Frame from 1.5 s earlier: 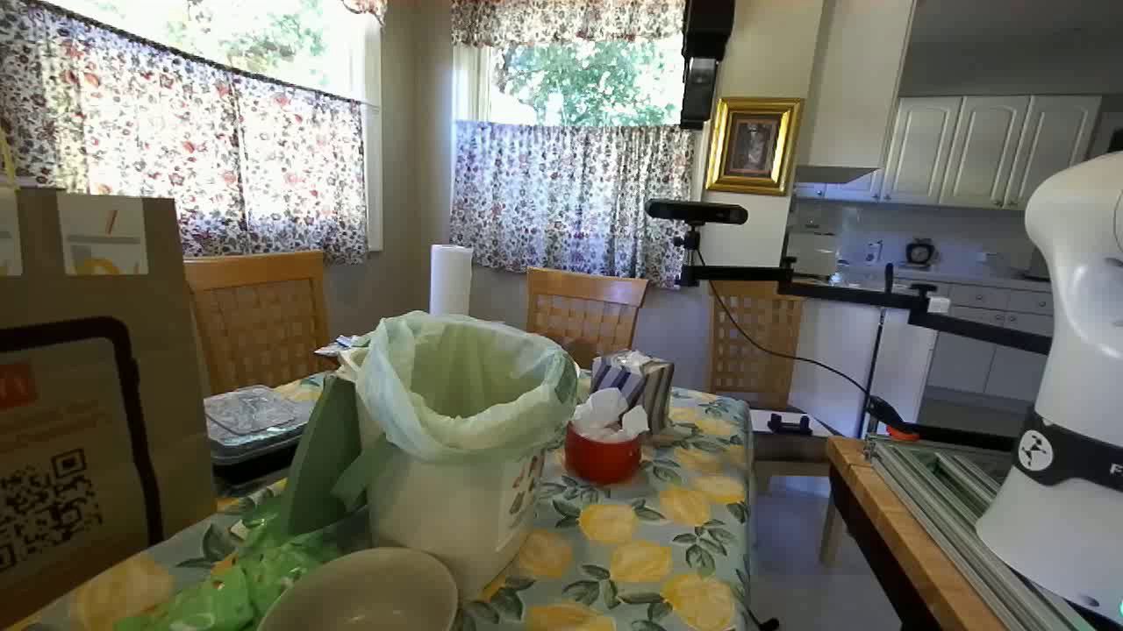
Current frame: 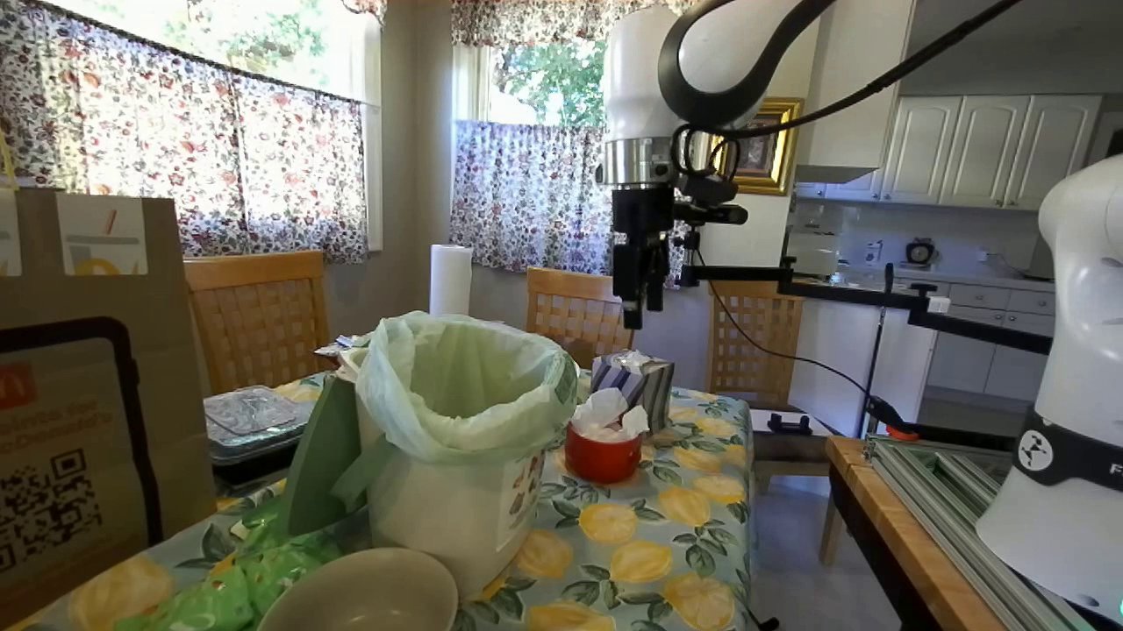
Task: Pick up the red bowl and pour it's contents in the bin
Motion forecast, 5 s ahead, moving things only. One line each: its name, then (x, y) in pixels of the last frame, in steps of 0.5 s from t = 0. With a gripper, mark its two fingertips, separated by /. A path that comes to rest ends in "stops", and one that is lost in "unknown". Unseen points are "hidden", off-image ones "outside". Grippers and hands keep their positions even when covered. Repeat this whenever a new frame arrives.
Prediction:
gripper: (653, 309)/(634, 327) (653, 314)/(633, 332) (652, 314)/(633, 332) (652, 314)/(633, 332) (652, 314)/(633, 332) (652, 314)/(633, 332) (652, 314)/(633, 332) (652, 314)/(633, 332) (652, 314)/(633, 332) (645, 311)/(628, 330) (610, 296)/(608, 327)

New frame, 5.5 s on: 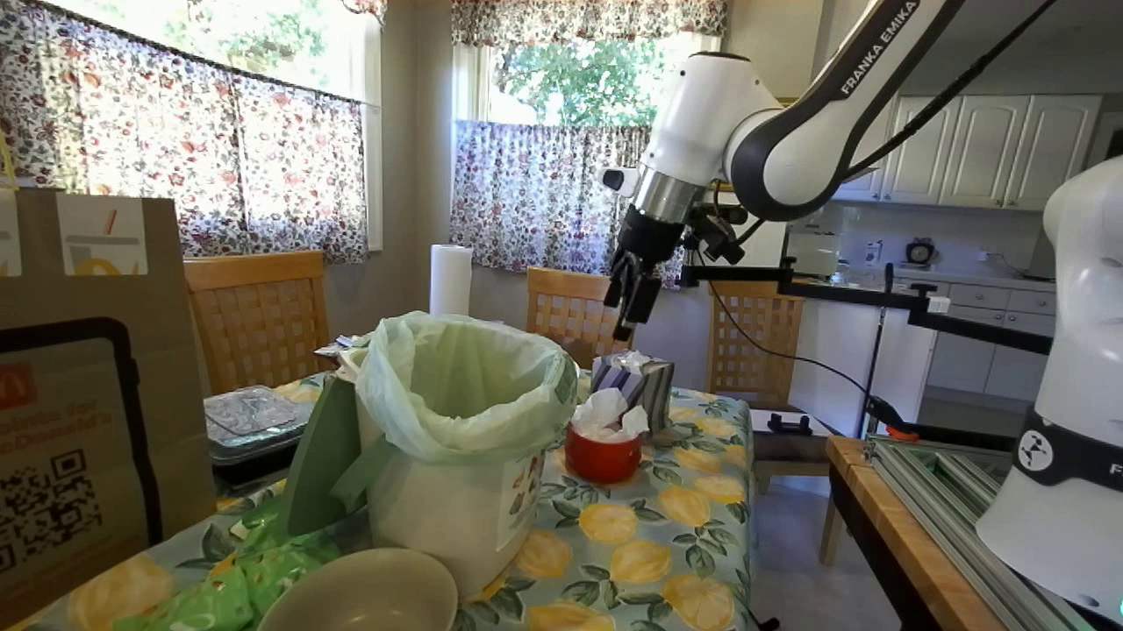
white tissue: (600, 415) (600, 415) (600, 415) (600, 415) (600, 415) (600, 415) (600, 413) (601, 395) (601, 376) (599, 352) (592, 321)
gripper: (608, 305)/(618, 337) (607, 321)/(622, 354) (608, 359)/(624, 388) (613, 358)/(628, 384) (600, 365)/(613, 391) (586, 383)/(596, 407) (588, 396)/(591, 403) (591, 399)/(591, 399) (592, 358)/(592, 358) (604, 310)/(604, 310) (596, 279)/(596, 279)

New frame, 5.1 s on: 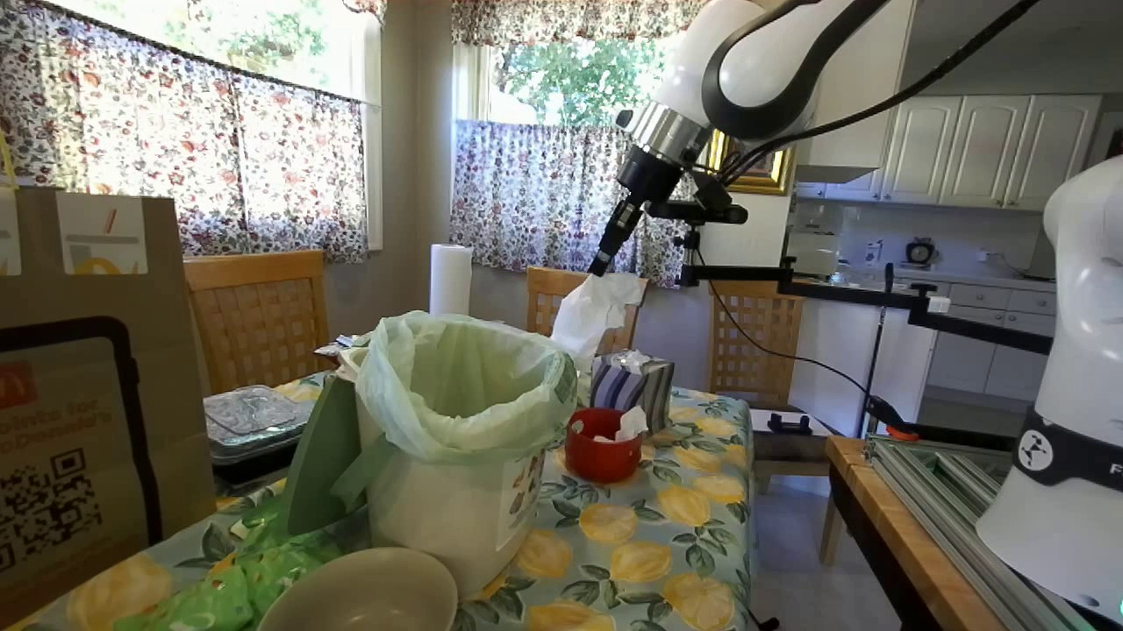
white tissue: (591, 317) (566, 290) (537, 268) (484, 280) (486, 319) (499, 418) hidden hidden hidden hidden hidden
gripper: (595, 274)/(595, 274) (579, 231)/(579, 231) (546, 203)/(546, 203) (498, 211)/(498, 211) (497, 238)/(494, 239) (529, 251)/(511, 251) (615, 300)/(582, 303) (674, 340)/(643, 352) (649, 355)/(632, 378) (629, 381)/(620, 405) (646, 390)/(632, 411)

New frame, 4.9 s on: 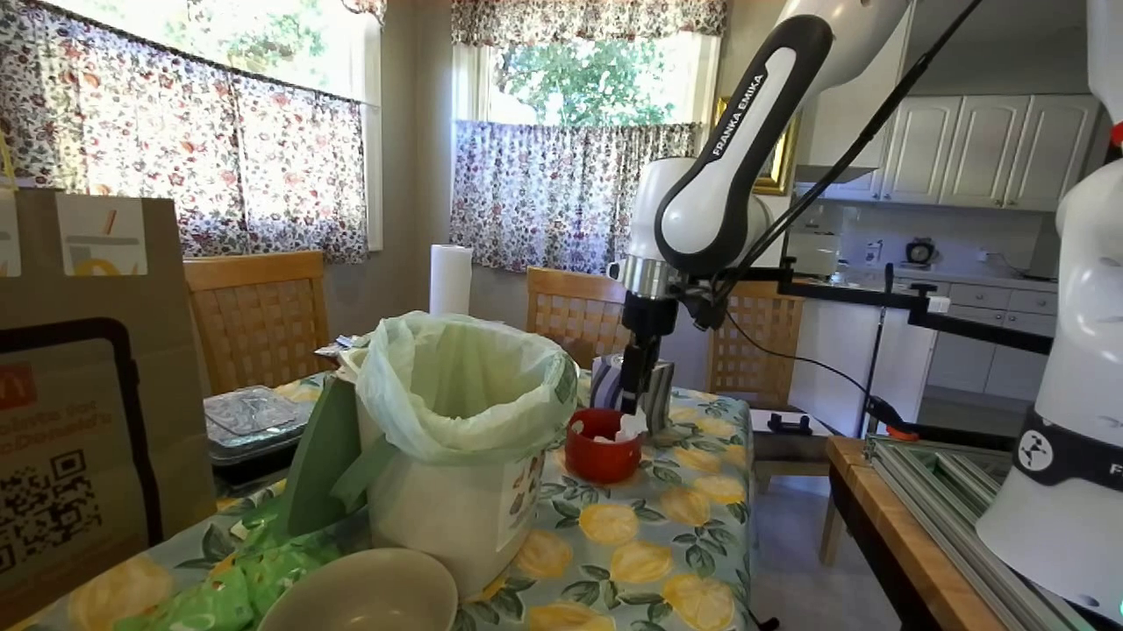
red bowl: (602, 447) (602, 447) (602, 447) (602, 447) (602, 447) (593, 442) (585, 418) (585, 386) (577, 344) (569, 302) (561, 280)
crumpled white tissue: (616, 436) (616, 436) (616, 436) (616, 436) (616, 436) (609, 433) (602, 411) (601, 379) (594, 339) (588, 299) (577, 279)
gripper: (640, 390)/(629, 412) (665, 392)/(635, 406) (661, 400)/(617, 405) (658, 413)/(611, 418) (646, 425)/(608, 430) (630, 432)/(621, 434) (619, 411)/(618, 411) (620, 383)/(618, 383) (626, 336)/(624, 336) (602, 294)/(600, 294) (591, 266)/(590, 267)

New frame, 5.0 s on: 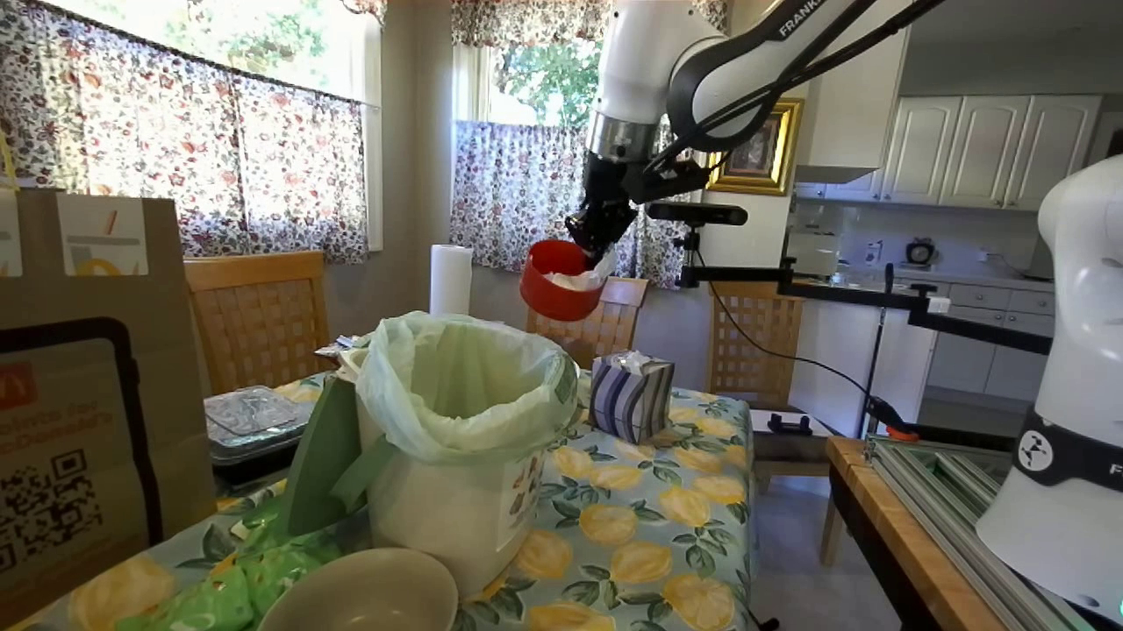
red bowl: (561, 280) (557, 254) (546, 247) (533, 243) (506, 240) (470, 224) (445, 212) (451, 208) (462, 192) (477, 162) (483, 142)
crumpled white tissue: (577, 279) (567, 257) (555, 251) (540, 251) (513, 249) (476, 237) (449, 228) (453, 225) (463, 209) (474, 184) (469, 326)
gripper: (591, 266)/(590, 267) (584, 232)/(583, 233) (571, 219)/(570, 220) (559, 214)/(558, 215) (530, 209)/(528, 211) (492, 192)/(491, 194) (474, 175)/(472, 176) (487, 182)/(485, 183) (505, 162)/(503, 163) (520, 130)/(518, 131) (523, 114)/(521, 115)

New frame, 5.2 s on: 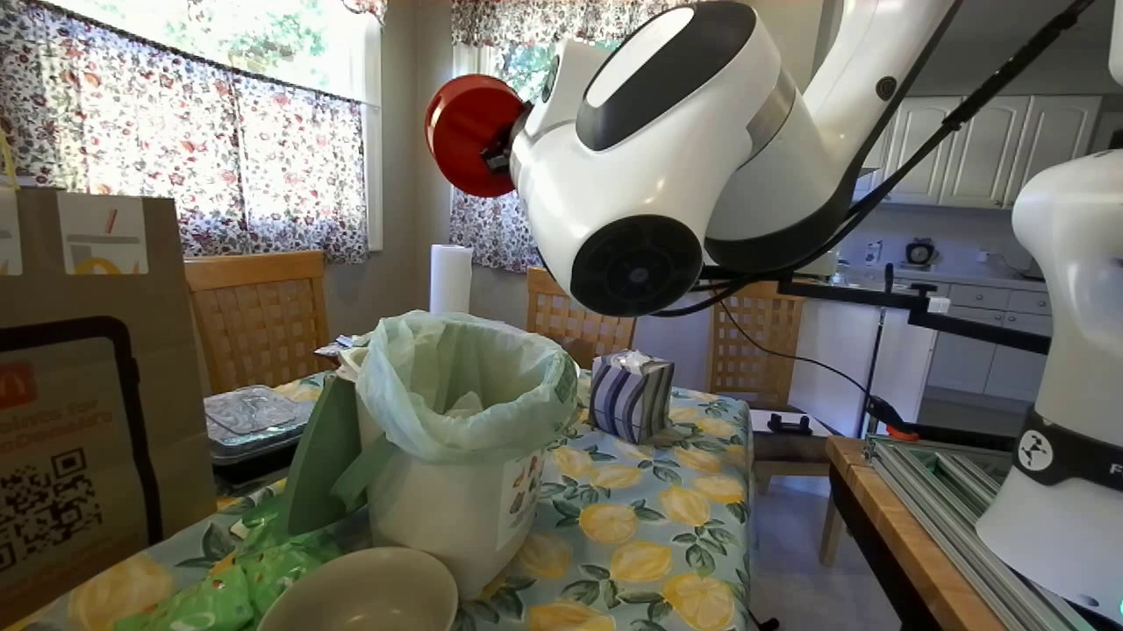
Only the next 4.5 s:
red bowl: (483, 135) (489, 152) (495, 168) (525, 188) (556, 247) (590, 326) (638, 362) (678, 397) (680, 430) (682, 463)
gripper: (524, 109)/(521, 110) (516, 144)/(514, 145) (535, 153)/(533, 154) (563, 180)/(561, 180) (587, 242)/(586, 242) (610, 329)/(609, 329) (697, 338)/(696, 338) (694, 327)/(691, 329) (674, 331)/(666, 336) (660, 309)/(636, 320)

